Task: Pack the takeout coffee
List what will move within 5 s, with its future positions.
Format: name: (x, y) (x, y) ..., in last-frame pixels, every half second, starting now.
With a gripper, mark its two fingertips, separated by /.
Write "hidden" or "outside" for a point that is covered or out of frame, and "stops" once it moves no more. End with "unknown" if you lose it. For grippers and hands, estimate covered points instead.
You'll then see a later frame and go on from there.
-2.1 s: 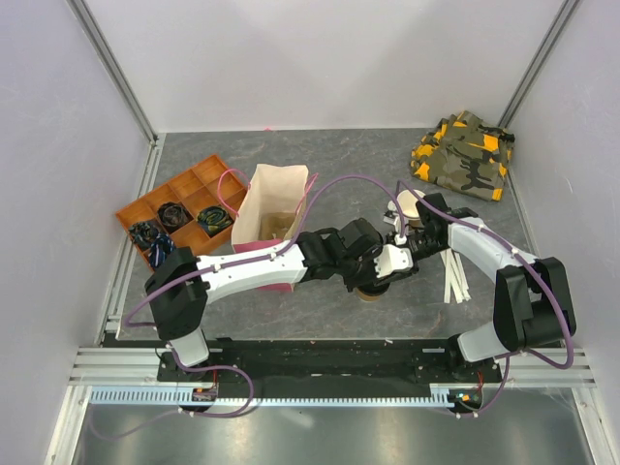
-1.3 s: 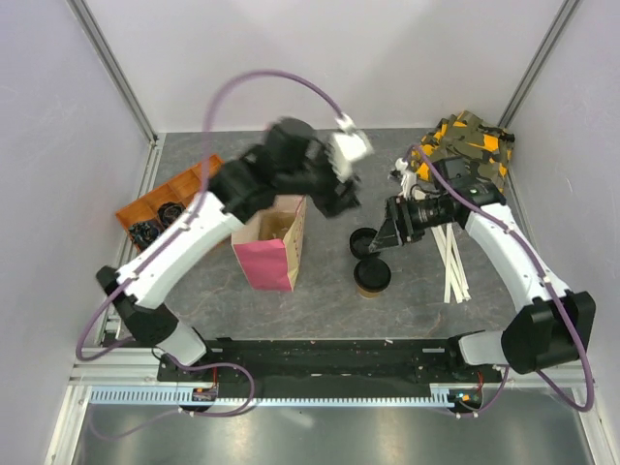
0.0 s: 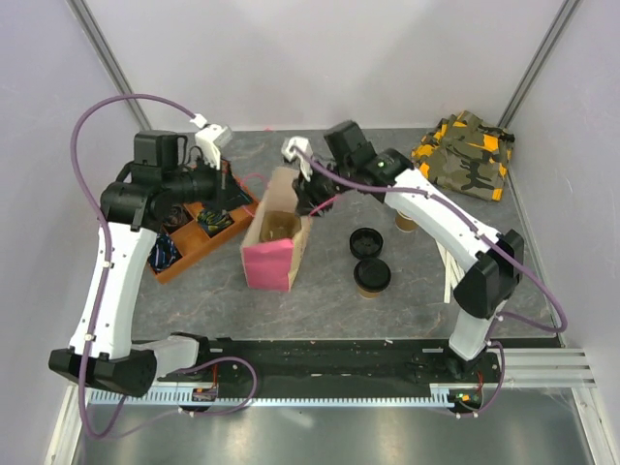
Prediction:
pink and cream paper bag: (276, 231) (296, 251) (305, 258) (299, 249) (296, 248) (291, 245) (284, 241) stops
brown cardboard cup carrier: (277, 235) (291, 257) (297, 264) (292, 253) (289, 249) (284, 246) (280, 245) stops
robot's left gripper: (253, 199)/(253, 199) (281, 241)/(281, 241) (288, 249)/(288, 249) (275, 221)/(275, 221) (262, 211)/(262, 211) (262, 210)/(262, 210) (251, 206)/(251, 206) stops
robot's right gripper: (296, 213)/(299, 202) (339, 257)/(341, 240) (345, 265)/(346, 247) (344, 209)/(362, 175) (387, 265)/(401, 233) (378, 280)/(389, 252) (377, 277)/(389, 247) (369, 281)/(382, 252) (365, 284)/(377, 255) (367, 286)/(378, 260) (370, 285)/(379, 262)

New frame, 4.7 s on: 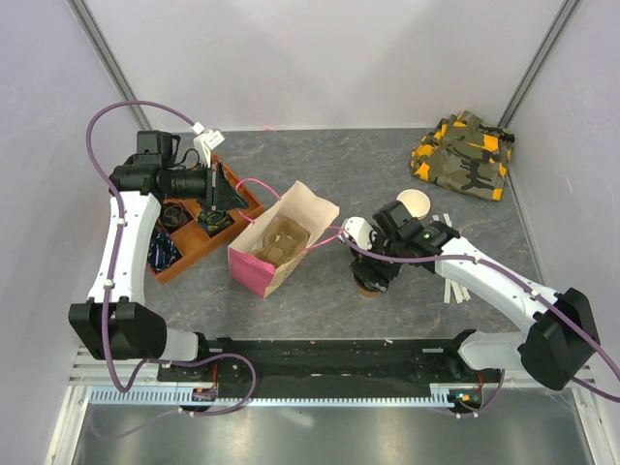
pink and cream paper bag: (281, 239) (281, 239) (281, 240) (284, 243) (292, 248) (294, 248) (288, 244) (283, 242) (279, 243) (275, 245) (271, 260)
coffee cup with black lid: (372, 277) (372, 277) (373, 273) (375, 249) (367, 193) (345, 184) (320, 202) (308, 212) (304, 215) (299, 217) (301, 238)
robot's left gripper: (249, 205)/(249, 205) (249, 206)/(249, 206) (249, 208)/(249, 208) (250, 213)/(250, 213) (261, 221)/(261, 221) (276, 219)/(276, 219) (268, 207)/(268, 207) (254, 209)/(254, 209) (254, 226)/(254, 226) (258, 230)/(258, 230) (268, 232)/(268, 232)
robot's right gripper: (368, 285)/(378, 260) (370, 285)/(380, 260) (370, 282)/(381, 259) (379, 264)/(394, 240) (375, 192)/(396, 165) (347, 196)/(363, 167) (332, 211)/(342, 179) (309, 235)/(315, 205) (302, 242)/(308, 213) (294, 229)/(304, 201) (302, 246)/(311, 221)

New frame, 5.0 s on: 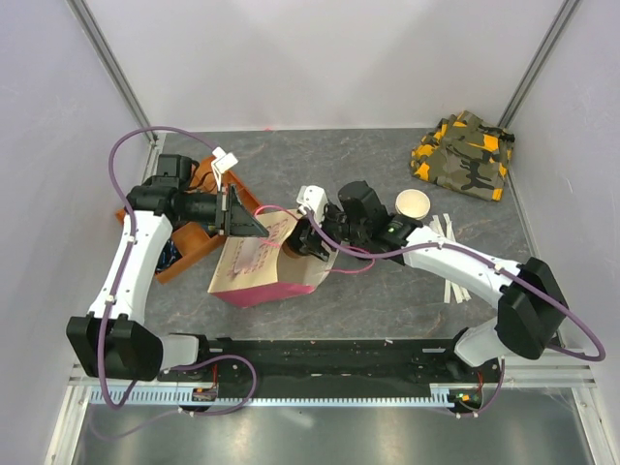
pink and cream paper bag: (271, 261) (268, 257) (287, 285) (287, 289) (287, 287) (284, 284) (277, 283) (273, 275) (270, 263) (265, 255) (261, 251)
coffee cup with black lid: (301, 239) (304, 225) (322, 230) (329, 248) (319, 260) (306, 266) (294, 268) (286, 265) (281, 259) (271, 253) (264, 249)
brown cardboard cup carrier: hidden hidden hidden hidden (287, 299) (283, 297) (277, 292) (271, 284) (266, 275) (259, 266) (259, 262)
robot's left gripper: (268, 233)/(268, 233) (280, 236)/(280, 236) (312, 256)/(312, 256) (306, 280)/(306, 280) (296, 275)/(296, 275) (268, 255)/(268, 255) (259, 263)/(259, 263) (250, 248)/(250, 248) (247, 244)/(247, 244) (246, 243)/(246, 243) (239, 227)/(239, 227)
robot's right gripper: (302, 247)/(311, 223) (298, 234)/(309, 210) (322, 241)/(334, 214) (335, 259)/(346, 232) (325, 273)/(332, 246) (307, 279)/(313, 251) (285, 274)/(291, 245) (284, 271)/(289, 243) (282, 266)/(288, 239) (276, 258)/(282, 232) (270, 253)/(274, 227)

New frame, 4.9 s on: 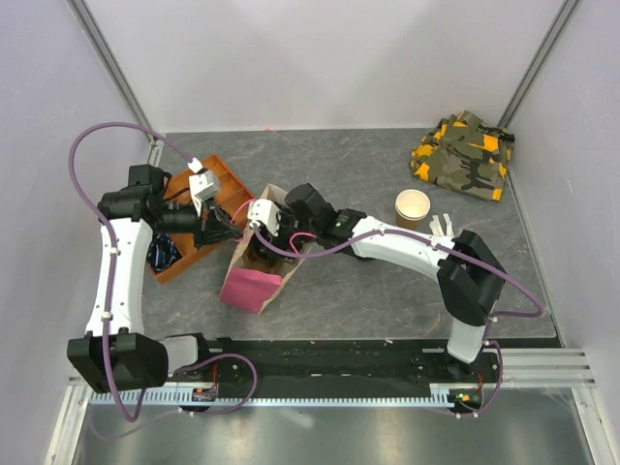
pink and cream paper bag: (262, 252) (258, 250) (249, 254) (249, 254) (248, 254) (249, 252) (247, 251) (245, 249) (245, 246) stops
coffee cup with black lid: (264, 250) (262, 245) (258, 245) (258, 245) (258, 245) (258, 245) (257, 243) (257, 241) (259, 239) (261, 234) (261, 234)
brown cardboard cup carrier: (260, 263) (258, 259) hidden hidden hidden (252, 259) (251, 258) hidden hidden hidden (254, 250)
robot's left gripper: (243, 233)/(243, 233) (224, 219)/(224, 221) (209, 218)/(213, 224) (206, 214)/(216, 229) stops
robot's right gripper: (271, 254)/(276, 228) (266, 252)/(267, 227) (267, 255)/(265, 230) (267, 255)/(265, 229) (265, 258)/(264, 227) (261, 254)/(260, 222) (257, 248)/(257, 215) (249, 235)/(252, 201) (238, 221)/(245, 187) (235, 208)/(245, 174) (230, 198)/(241, 162)

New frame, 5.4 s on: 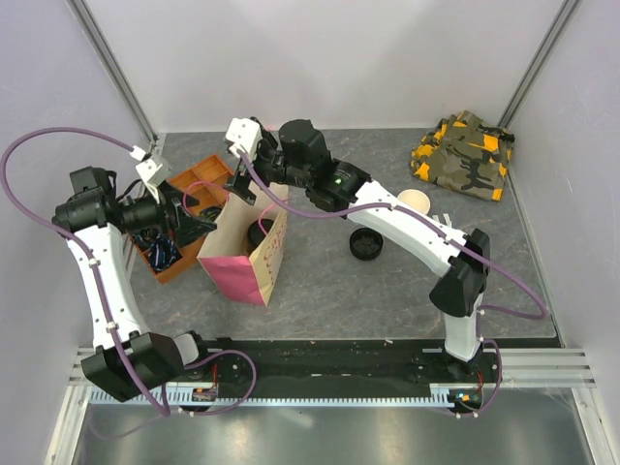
white wrapped straw: (448, 262) (448, 262) (448, 262) (448, 262) (448, 262) (448, 262) (448, 262) (456, 253) (449, 197) (328, 113) (246, 161)
robot's left gripper: (200, 201)/(216, 223) (168, 175)/(189, 187) (150, 145)/(176, 157) (182, 143)/(205, 159) (187, 139)/(211, 155) (189, 148)/(213, 163) (190, 150)/(214, 164) (191, 152)/(215, 167) (191, 152)/(215, 165) (186, 149)/(211, 156) (172, 143)/(201, 150)
robot's right gripper: (225, 184)/(238, 147) (234, 132)/(259, 98) (350, 122)/(388, 98) (468, 213)/(495, 208) (457, 229)/(470, 229) (445, 228)/(455, 228) (445, 230)/(453, 230) (450, 227)/(450, 227) (463, 153)/(463, 153) (336, 41)/(336, 41) (233, 128)/(233, 128)

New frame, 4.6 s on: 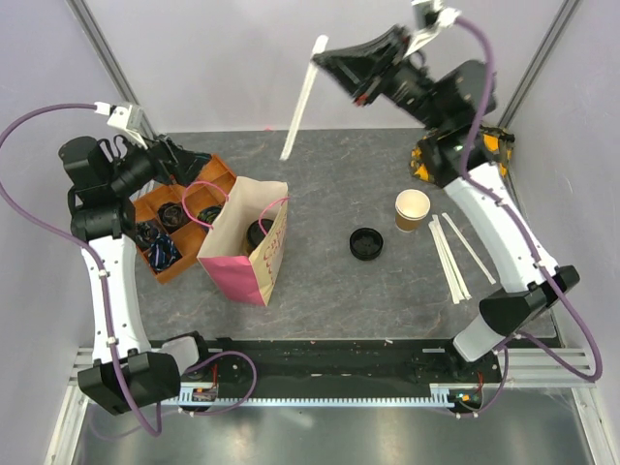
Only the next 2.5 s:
white wrapped straw: (303, 98) (233, 174) (237, 209) hidden hidden hidden
robot's left gripper: (183, 146)/(209, 154) (172, 143)/(201, 151) (174, 155)/(203, 161) (167, 152)/(197, 154) (160, 126)/(190, 123) (202, 125)/(233, 128)
robot's right gripper: (316, 54)/(316, 54) (232, 136)/(232, 136) (230, 178)/(231, 177) (225, 174)/(238, 150) (320, 86)/(349, 74) (394, 135)/(422, 136)

